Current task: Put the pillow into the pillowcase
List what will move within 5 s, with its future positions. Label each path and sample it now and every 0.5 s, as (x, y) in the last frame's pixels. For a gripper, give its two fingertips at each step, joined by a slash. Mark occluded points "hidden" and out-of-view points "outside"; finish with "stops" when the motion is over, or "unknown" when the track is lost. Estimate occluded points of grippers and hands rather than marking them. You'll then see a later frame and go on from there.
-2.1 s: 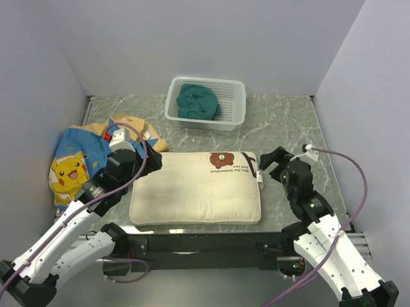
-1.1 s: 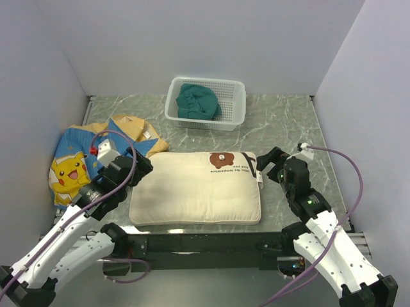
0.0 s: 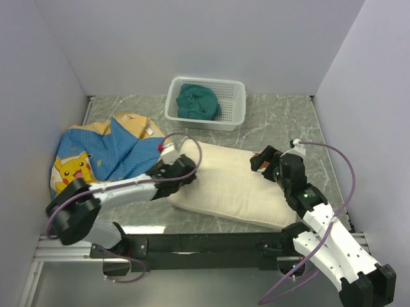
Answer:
cream pillow with bear print: (236, 185) (273, 190) (284, 192) (293, 194) stops
blue and yellow Pikachu pillowcase: (104, 157) (104, 157) (104, 157) (104, 157) (104, 158) (104, 159) (104, 159) (111, 160) (119, 161) (124, 163) (125, 165)
robot's left gripper: (183, 175)/(193, 171) (221, 181)/(232, 179) (236, 195)/(246, 194) (186, 171)/(205, 161) (143, 160)/(163, 150) (166, 150)/(166, 150) (151, 161)/(172, 156) (154, 159)/(155, 159) (176, 156)/(176, 156) (185, 176)/(185, 176) (184, 177)/(191, 178)
robot's right gripper: (252, 159)/(270, 167) (252, 161)/(270, 170) (256, 171)/(272, 182) (255, 157)/(271, 166) (235, 158)/(252, 163) (224, 158)/(241, 161) (208, 164)/(225, 164) (207, 163)/(225, 163) (198, 157)/(216, 154) (187, 160)/(204, 156) (195, 162)/(195, 162)

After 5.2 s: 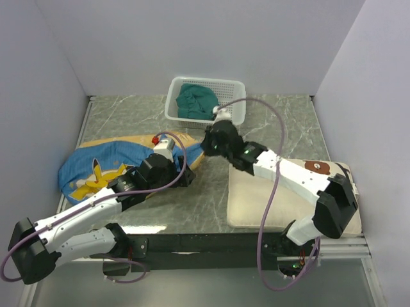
blue and yellow Pikachu pillowcase: (126, 166) (157, 156) (168, 154) (168, 154) (173, 150) (175, 140) (136, 150) (158, 165) (154, 160) (154, 165) (154, 166)
robot's left gripper: (179, 174)/(195, 175) (174, 177)/(180, 176) (159, 200)/(174, 197) (159, 196)/(171, 192) (162, 180)/(162, 180) (96, 126)/(96, 126) (7, 126)/(7, 126) (87, 80)/(88, 80) (82, 115)/(87, 108) (142, 115)/(160, 106) (206, 163)/(223, 164)
robot's right gripper: (203, 144)/(203, 144) (237, 107)/(237, 107) (239, 106)/(239, 106) (240, 110)/(240, 110) (243, 107)/(243, 107) (258, 79)/(258, 79) (275, 92)/(275, 92) (217, 121)/(217, 121) (211, 108)/(211, 108) (214, 107)/(232, 112) (243, 141)/(261, 147)

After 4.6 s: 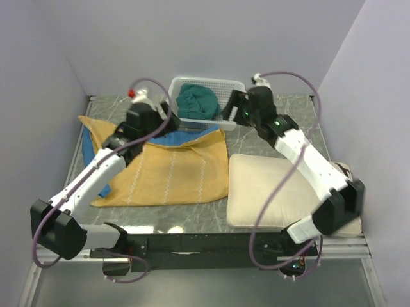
robot's left gripper: (161, 126)/(179, 120) (206, 167)/(223, 168) (212, 176)/(213, 176) (205, 177)/(218, 178) (213, 183)/(214, 183) (194, 184)/(197, 184) (193, 179)/(199, 179) (190, 178)/(197, 178) (190, 178)/(198, 178) (191, 179)/(206, 180) (209, 166)/(226, 167)
robot's right gripper: (223, 112)/(241, 116) (244, 144)/(262, 150) (243, 148)/(261, 153) (238, 151)/(255, 156) (238, 151)/(255, 156) (226, 154)/(244, 157) (215, 139)/(226, 139) (216, 146)/(226, 146) (218, 148)/(227, 148) (220, 148)/(220, 148) (209, 148)/(209, 148)

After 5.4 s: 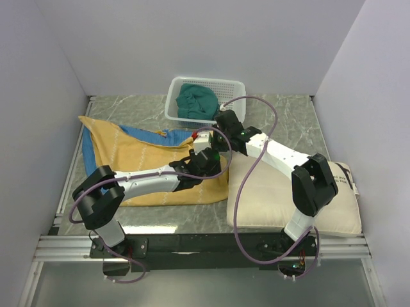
cream pillow with bear print: (293, 194) (293, 194) (293, 194) (293, 194) (293, 194) (293, 194) (292, 194) (286, 192) (264, 190) (253, 187) (250, 179)
blue and yellow Pikachu pillowcase: (154, 166) (154, 166) (152, 166) (148, 166) (146, 167) (146, 167) (147, 167) (147, 167) (144, 167) stops
robot's left gripper: (206, 165)/(219, 164) (211, 165)/(211, 165) (199, 165)/(199, 165) (185, 156)/(185, 156) (171, 136)/(171, 136) (168, 164)/(168, 164) (178, 151)/(178, 151) (179, 148)/(179, 148) (180, 149)/(180, 149) (182, 149)/(182, 149) (188, 169)/(188, 169)
robot's right gripper: (211, 148)/(211, 148) (210, 148)/(213, 148) (213, 144)/(224, 145) (198, 185)/(205, 184) (174, 202)/(185, 197) (198, 172)/(218, 169) (226, 176)/(248, 175) (241, 171)/(241, 171) (208, 184)/(209, 184) (202, 184)/(203, 184) (202, 156)/(203, 156)

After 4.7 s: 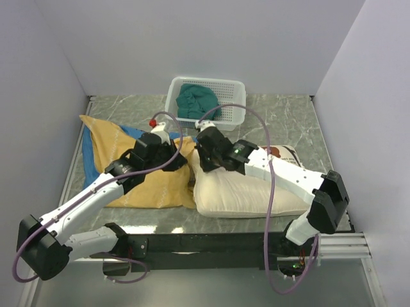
cream pillow with bear print: (251, 182) (249, 177) (250, 173) (249, 172) (250, 175) (253, 182) (254, 182) (255, 182) (255, 182) (253, 182) (245, 179)
blue and yellow Pikachu pillowcase: (142, 167) (142, 168) (144, 167) (148, 167) (149, 170) (147, 175) (149, 177) (148, 177) (148, 177) (147, 176) (144, 173)
robot's left gripper: (186, 161)/(186, 161) (189, 169)/(189, 169) (197, 172)/(197, 172) (197, 177)/(197, 177) (204, 143)/(204, 143) (207, 155)/(208, 155) (212, 174)/(214, 174) (192, 178)/(207, 181) (195, 212)/(206, 217) (202, 207)/(202, 207) (196, 211)/(196, 211)
robot's right gripper: (202, 165)/(203, 164) (203, 157)/(203, 157) (208, 150)/(208, 150) (209, 147)/(209, 147) (203, 162)/(205, 163) (206, 159)/(221, 163) (229, 164)/(246, 168) (238, 170)/(256, 173) (230, 186)/(249, 184) (213, 204)/(227, 196) (209, 181)/(209, 181)

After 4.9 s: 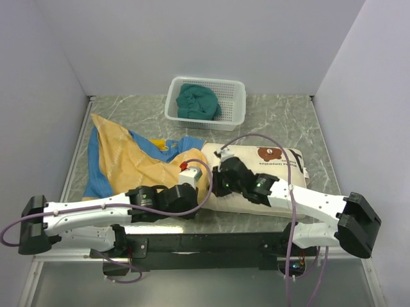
cream pillow with bear print: (247, 178) (239, 181) (233, 184) (234, 184) (234, 184) (234, 184) (236, 184) (236, 184) (234, 184) (223, 185) (210, 187)
blue and yellow Pikachu pillowcase: (145, 172) (141, 178) (138, 183) (140, 184) (141, 184) (143, 183) (145, 181) (147, 181) (145, 182) (139, 180) (132, 177)
robot's left gripper: (199, 209)/(199, 209) (193, 216)/(193, 216) (189, 207)/(202, 211) (166, 154)/(178, 153) (173, 164)/(187, 168) (186, 148)/(186, 148) (203, 139)/(204, 139) (200, 139)/(219, 143) (184, 170)/(205, 177) (185, 185)/(197, 190) (186, 172)/(186, 172)
robot's right gripper: (210, 187)/(210, 187) (204, 176)/(204, 176) (195, 198)/(199, 197) (206, 179)/(218, 178) (201, 174)/(217, 171) (203, 174)/(203, 174) (206, 174)/(210, 174) (274, 154)/(292, 168) (284, 166)/(298, 181) (269, 165)/(283, 179) (260, 168)/(274, 179)

